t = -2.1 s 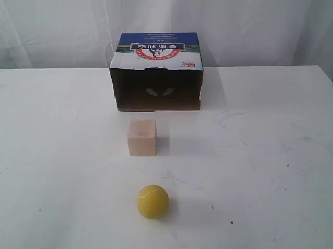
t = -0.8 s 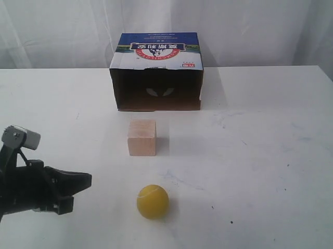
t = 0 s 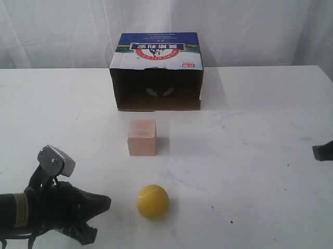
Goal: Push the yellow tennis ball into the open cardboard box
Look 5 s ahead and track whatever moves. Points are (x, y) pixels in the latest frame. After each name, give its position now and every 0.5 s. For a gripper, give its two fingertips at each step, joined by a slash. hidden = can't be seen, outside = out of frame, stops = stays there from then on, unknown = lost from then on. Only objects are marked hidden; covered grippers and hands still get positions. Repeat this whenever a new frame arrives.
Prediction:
yellow tennis ball: (153, 201) (153, 201) (157, 201) (166, 201) (177, 197) (185, 190) (187, 185) (184, 186) (178, 187) (178, 180) (184, 171)
robot's left gripper: (109, 201)/(111, 202) (114, 193)/(115, 193) (124, 205)/(126, 206) (141, 214)/(142, 215) (156, 192)/(157, 193) (157, 194)/(158, 195) (147, 177)/(148, 178) (125, 171)/(126, 172) (123, 171)/(125, 172) stops
robot's right gripper: outside (273, 161)/(273, 161) (246, 191)/(247, 191) (243, 204)/(243, 204) (232, 214)/(232, 214) (201, 230)/(201, 230) (206, 233)/(206, 233) (182, 226)/(182, 226) (179, 207)/(179, 207) (168, 195)/(168, 195) (191, 165)/(191, 165)

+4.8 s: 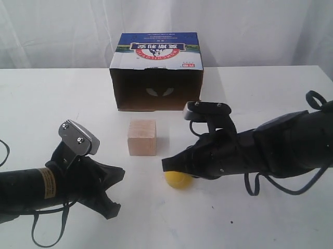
yellow tennis ball: (179, 174) (193, 166) (181, 157) (174, 142) (170, 129) (171, 119) (165, 112) (162, 109) (163, 110) (166, 107) (165, 101)
robot's left gripper: (122, 173)/(123, 174) (122, 173)/(123, 174) (122, 173)/(124, 174) (125, 166)/(126, 167) (127, 167)/(128, 168) (128, 167)/(129, 168) (130, 171)/(132, 173) (113, 159)/(115, 161) (98, 142)/(99, 143) (91, 142)/(93, 143) (89, 135)/(91, 137)
robot's right gripper: (180, 171)/(180, 171) (201, 158)/(201, 158) (170, 138)/(170, 138) (174, 157)/(174, 157) (180, 153)/(180, 153) (171, 124)/(171, 124) (166, 123)/(166, 123) (178, 139)/(178, 139) (165, 122)/(165, 122) (161, 117)/(161, 117) (161, 107)/(161, 107)

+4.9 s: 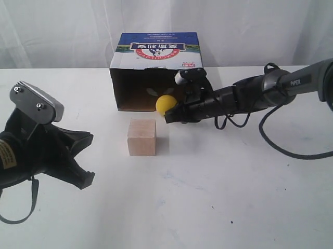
yellow tennis ball: (166, 105) (159, 85) (151, 78) (142, 72) (141, 80) (143, 87) (143, 93) stops
robot's left gripper: (89, 136)/(91, 137) (86, 142)/(88, 144) (48, 116)/(50, 116) outside outside (8, 213)/(10, 215) (8, 213)/(10, 215) outside outside stops
robot's right gripper: (163, 116)/(163, 116) (157, 103)/(157, 103) (203, 111)/(203, 111) (332, 50)/(332, 50) outside outside (329, 172)/(329, 172) (329, 172)/(329, 172) (329, 172)/(329, 172) outside outside

